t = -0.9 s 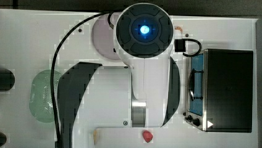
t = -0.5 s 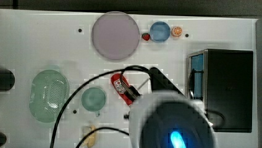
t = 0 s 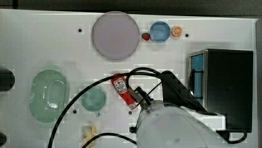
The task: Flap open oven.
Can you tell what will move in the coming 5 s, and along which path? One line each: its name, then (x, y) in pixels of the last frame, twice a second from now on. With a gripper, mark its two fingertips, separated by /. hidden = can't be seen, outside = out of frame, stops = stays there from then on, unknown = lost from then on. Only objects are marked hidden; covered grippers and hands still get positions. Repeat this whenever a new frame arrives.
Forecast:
blue oven door with black handle: (196, 84) (196, 84) (196, 84) (196, 84) (196, 84) (196, 84) (196, 84) (196, 84) (189, 84) (182, 84) (177, 83)
gripper: (158, 114)/(145, 99) (155, 110)/(149, 103) (171, 96)/(163, 91) (188, 98)/(180, 94) (202, 92)/(194, 90) (207, 92)/(200, 90) (203, 90)/(196, 88) (202, 89)/(195, 87) (199, 87)/(193, 87) (181, 83)/(175, 83) (164, 84)/(158, 85)

